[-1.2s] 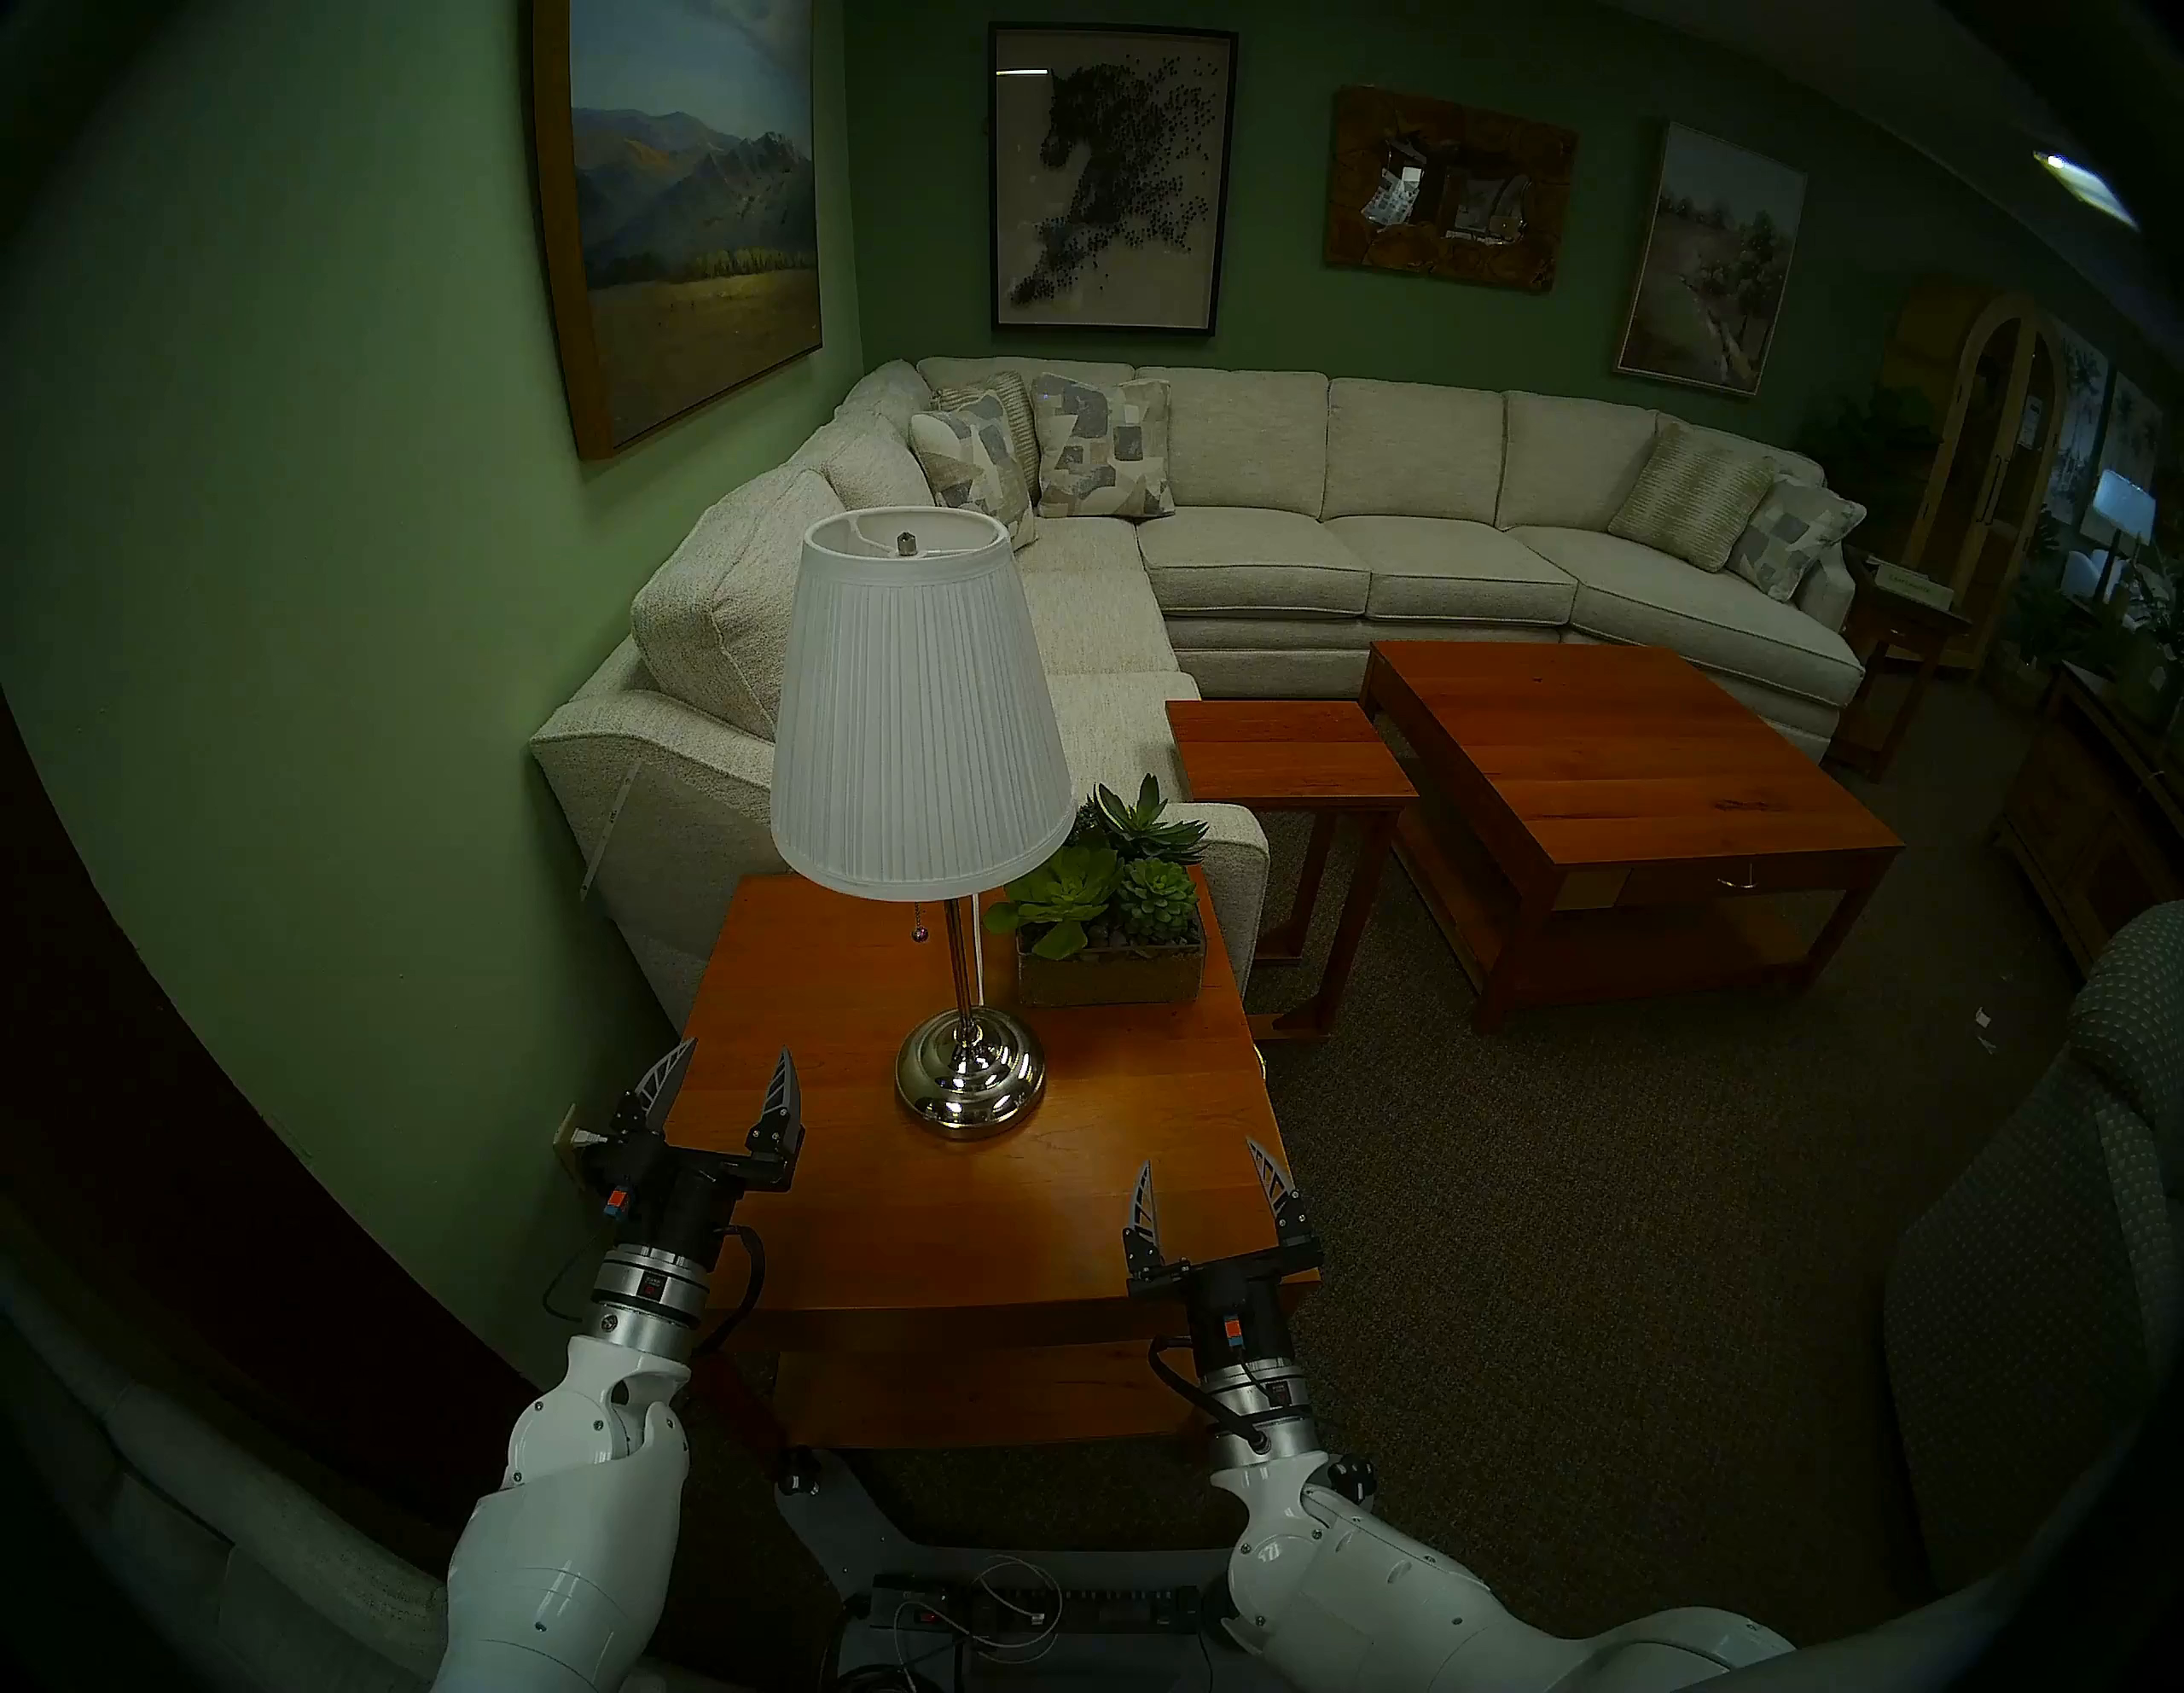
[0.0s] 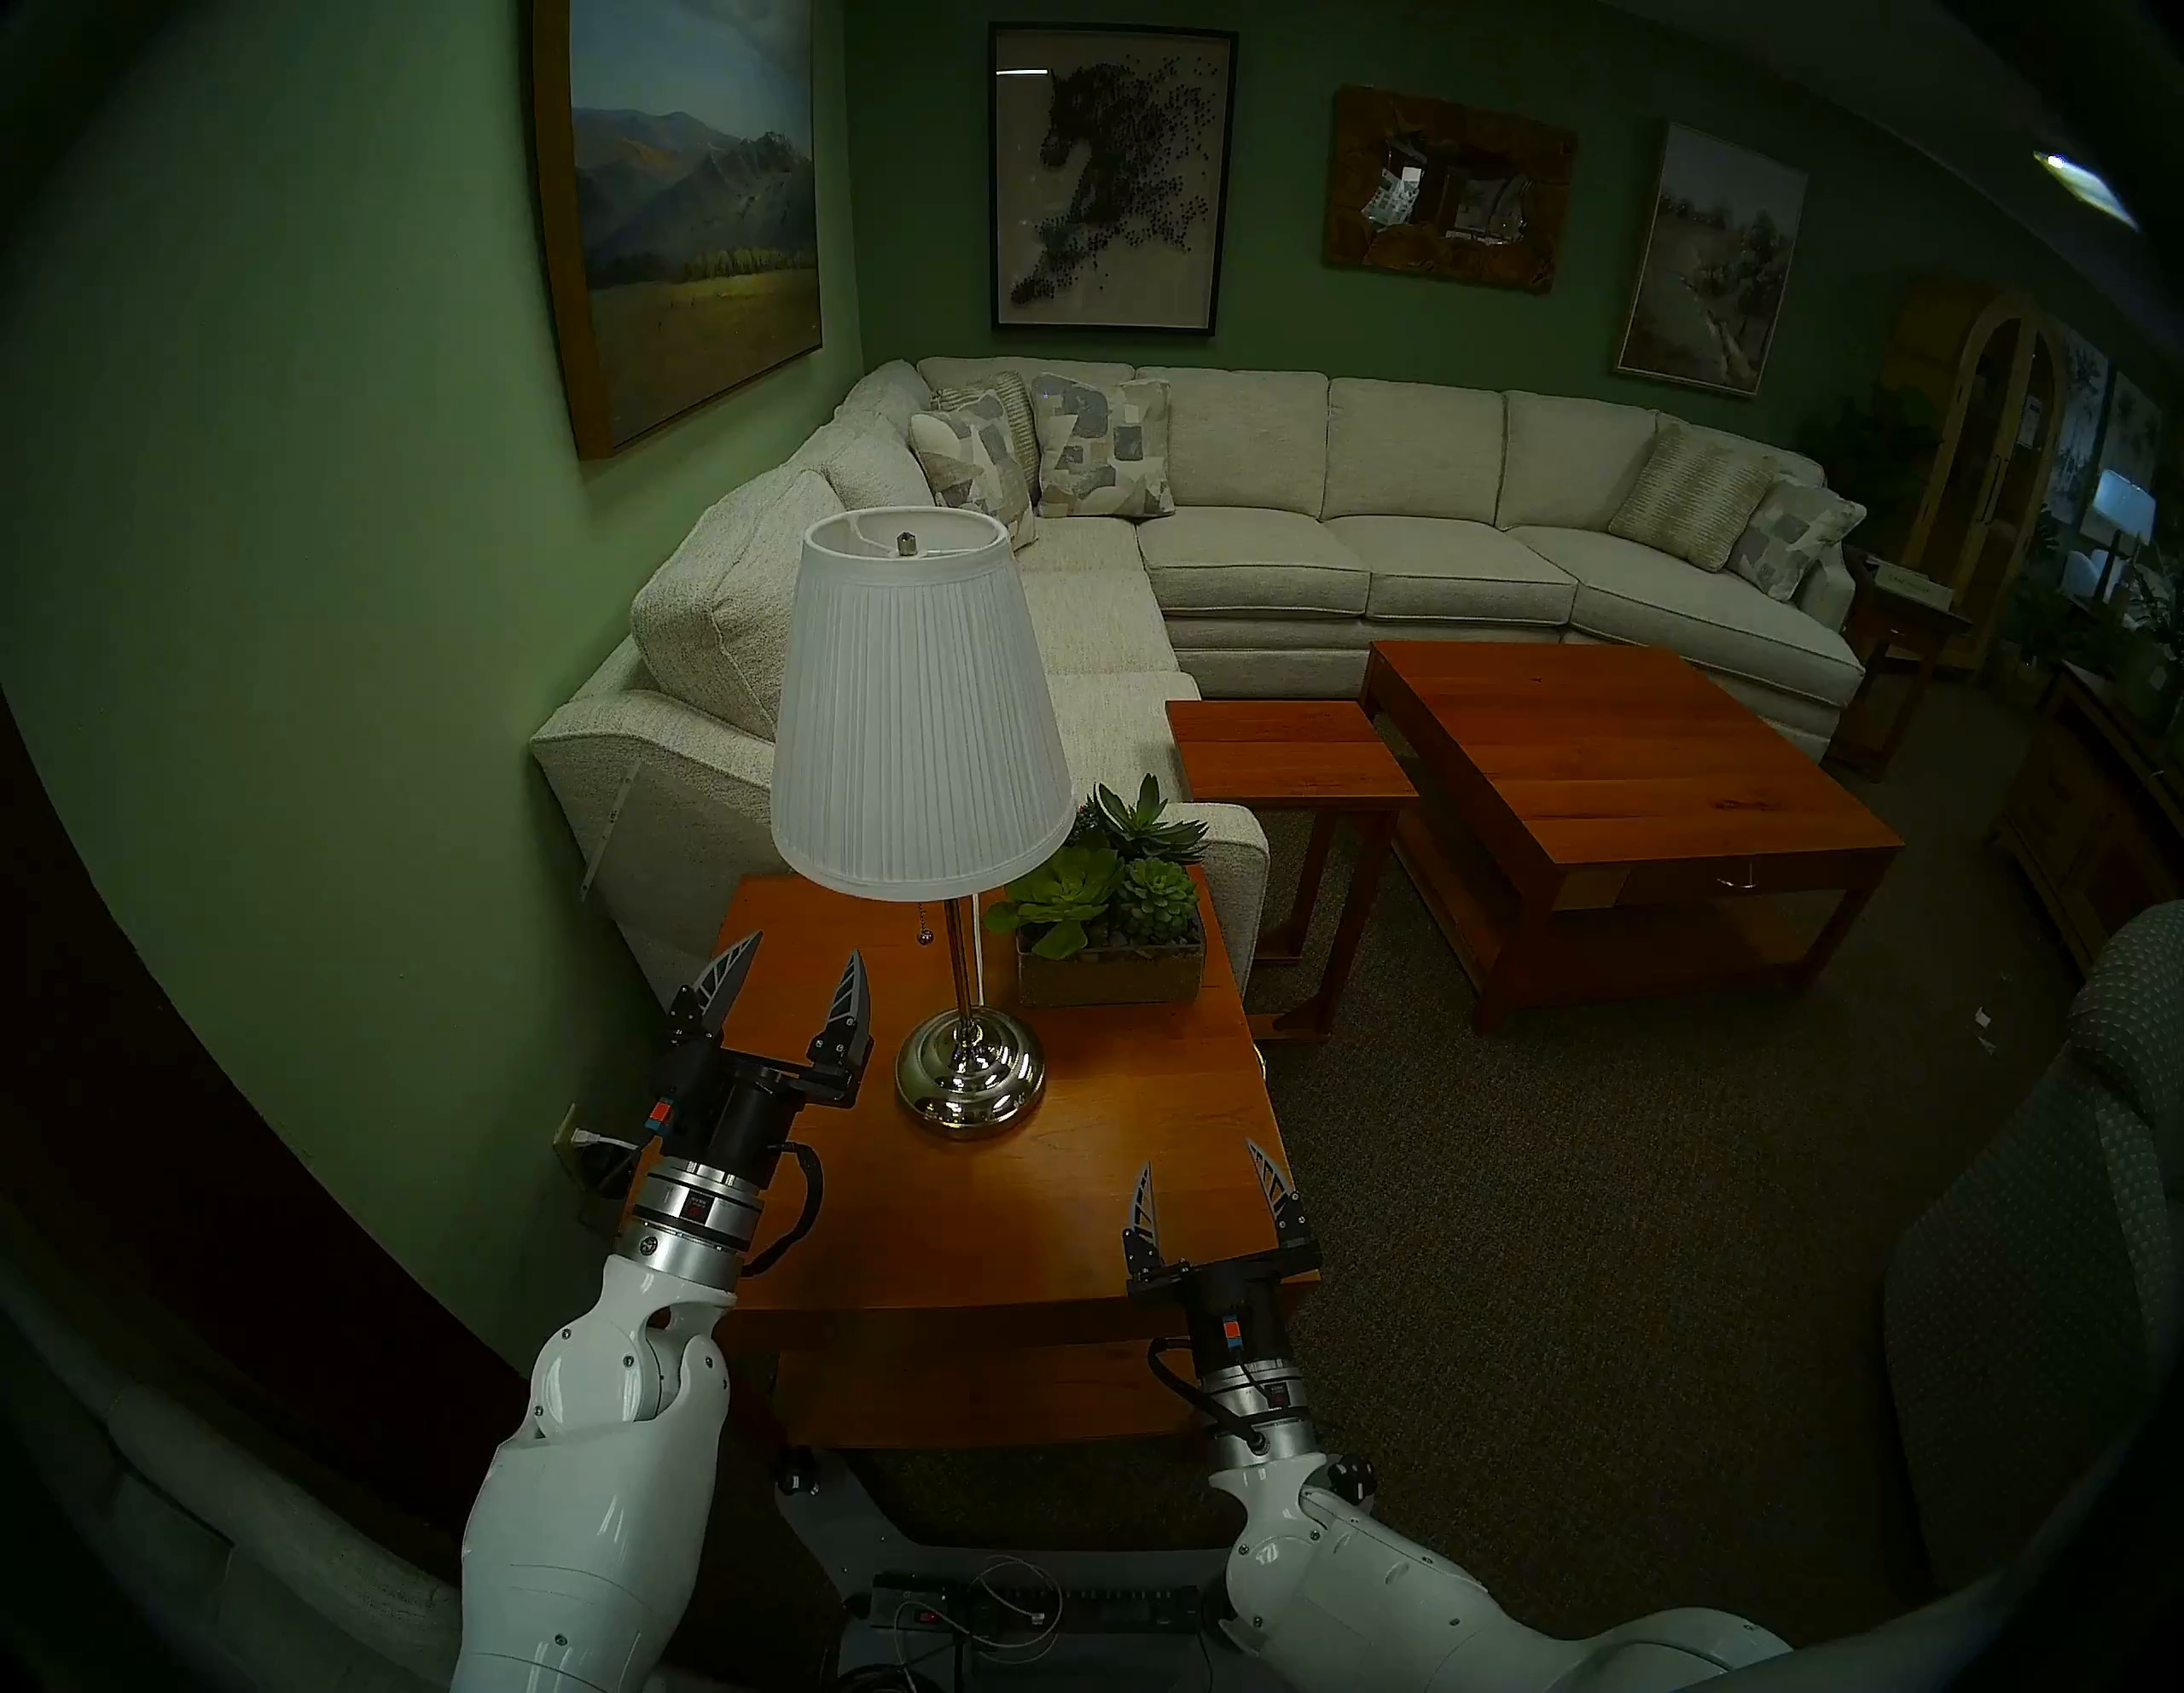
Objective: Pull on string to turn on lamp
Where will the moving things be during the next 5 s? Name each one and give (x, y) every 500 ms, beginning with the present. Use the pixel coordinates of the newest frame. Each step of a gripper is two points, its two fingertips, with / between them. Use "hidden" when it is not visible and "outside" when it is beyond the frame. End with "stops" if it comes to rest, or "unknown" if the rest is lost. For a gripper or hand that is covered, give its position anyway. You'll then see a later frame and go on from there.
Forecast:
robot's left gripper: (733, 980)/(829, 997) (771, 977)/(870, 988) (809, 968)/(909, 979) (832, 954)/(931, 965) (836, 933)/(934, 944) (814, 932)/(912, 941) (829, 931)/(924, 941) (816, 904)/(910, 913) (851, 893)/(878, 895) (895, 902)/(899, 903) (902, 930)/(905, 931)

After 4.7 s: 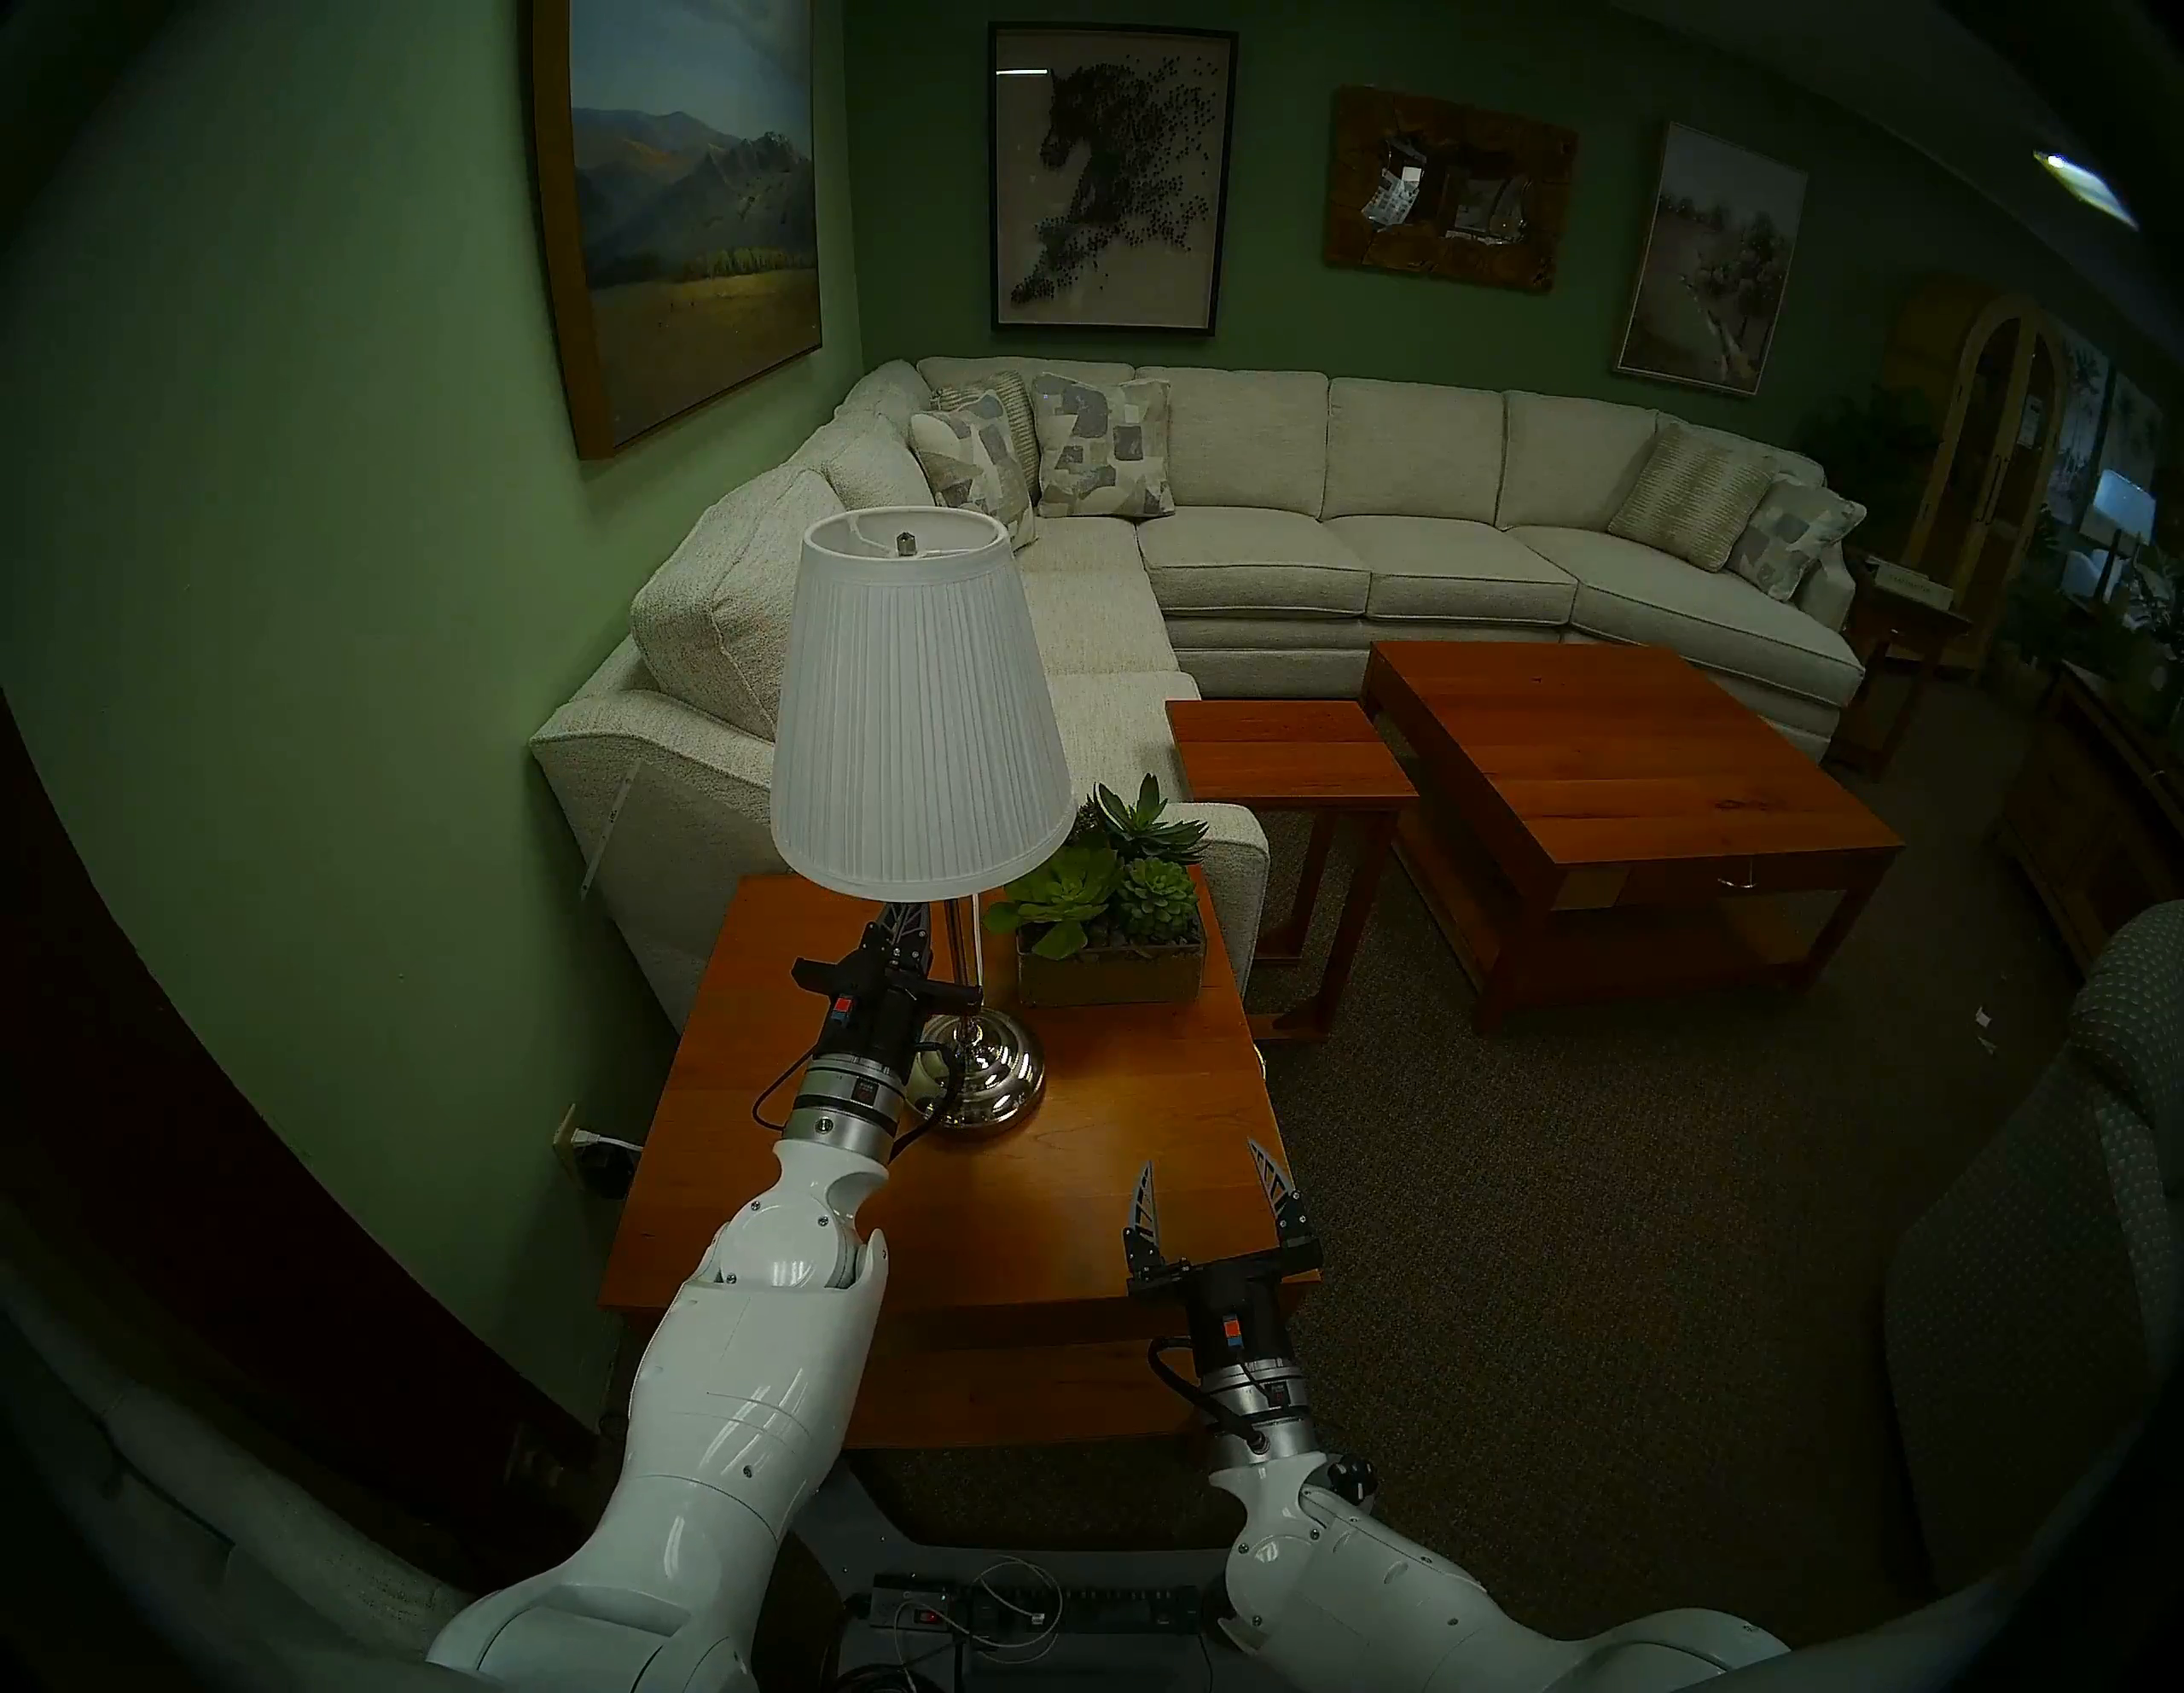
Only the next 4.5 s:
robot's left gripper: (901, 919)/(905, 919) (902, 941)/(906, 942) (909, 959)/(913, 959) (904, 954)/(907, 954) (903, 931)/(906, 932) (898, 933)/(903, 934) (885, 957)/(912, 962) (816, 984)/(881, 995) (750, 1017)/(849, 1025) (742, 1061)/(840, 1066)

